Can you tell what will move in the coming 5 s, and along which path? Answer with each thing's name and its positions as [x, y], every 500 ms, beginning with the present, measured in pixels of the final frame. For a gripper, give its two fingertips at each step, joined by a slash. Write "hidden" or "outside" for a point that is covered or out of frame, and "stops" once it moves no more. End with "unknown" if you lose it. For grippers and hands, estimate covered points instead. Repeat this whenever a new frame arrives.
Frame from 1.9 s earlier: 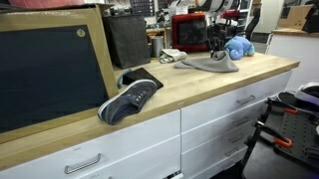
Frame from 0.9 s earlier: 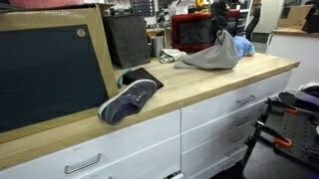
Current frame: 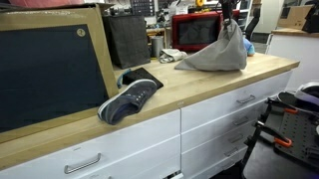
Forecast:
grey towel: [221, 53] [220, 76] [221, 78] [221, 79] [221, 79] [221, 79] [221, 79] [221, 78] [215, 73] [206, 66] [202, 63]
gripper: [227, 30]/[227, 29] [242, 27]/[243, 22] [231, 27]/[227, 20] [214, 45]/[204, 43] [213, 53]/[203, 55] [212, 61]/[203, 64] [210, 65]/[205, 67] [211, 66]/[210, 66] [205, 63]/[205, 63] [195, 59]/[194, 59] [195, 54]/[192, 54]

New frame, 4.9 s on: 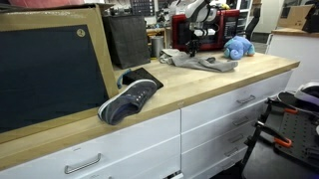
gripper: [193, 56]/[192, 56] [205, 45]/[197, 46] [212, 46]/[201, 48] [218, 49]/[205, 51] [222, 52]/[207, 54] [217, 60]/[203, 59] [213, 60]/[206, 59] [208, 55]/[207, 55] [203, 50]/[202, 50] [203, 49]/[202, 49] [208, 48]/[207, 48]

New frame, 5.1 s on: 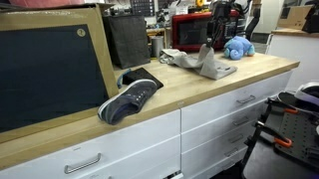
gripper: [210, 48]/[208, 47] [212, 44]/[208, 41] [214, 58]/[207, 59] [221, 54]/[213, 52] [225, 57]/[216, 57] [225, 61]/[213, 60] [219, 65]/[204, 64] [216, 68]/[208, 68] [213, 67]/[213, 67] [202, 60]/[202, 60] [192, 57]/[191, 56]

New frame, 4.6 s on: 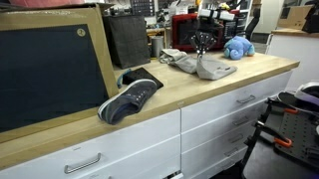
gripper: [200, 59]/[199, 59] [192, 56]/[190, 56] [205, 49]/[197, 46] [214, 53]/[208, 54] [212, 56]/[209, 58] [209, 58]/[208, 59] [214, 60]/[220, 60] [222, 66]/[231, 65] [219, 68]/[229, 69] [216, 65]/[227, 66] [214, 67]/[224, 69]

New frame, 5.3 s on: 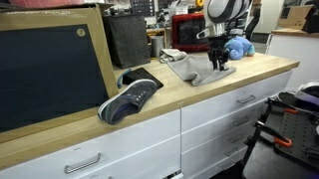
grey towel: [201, 69] [201, 69] [201, 69] [201, 69] [203, 69] [205, 69] [208, 70] [215, 71] [224, 74] stops
gripper: [216, 69]/[222, 70] [219, 70]/[219, 70] [219, 69]/[220, 69] [216, 67]/[222, 69] [217, 70]/[220, 71] [220, 70]/[220, 70] [244, 63]/[244, 63] [281, 61]/[291, 58] [263, 52]/[285, 47] [238, 43]/[255, 42] [229, 55]/[237, 55]

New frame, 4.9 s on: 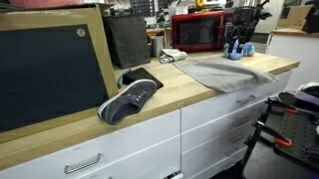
grey towel: [224, 74] [224, 74] [224, 74] [224, 74] [224, 74] [221, 75] [219, 77] stops
gripper: [230, 53]/[239, 53] [227, 67]/[228, 67] [224, 76]/[224, 76] [216, 78]/[216, 78] [216, 82]/[216, 82] [212, 85]/[212, 85] [210, 87]/[211, 88] [219, 64]/[226, 67] [214, 53]/[222, 55] [212, 54]/[218, 56] [208, 55]/[207, 59]

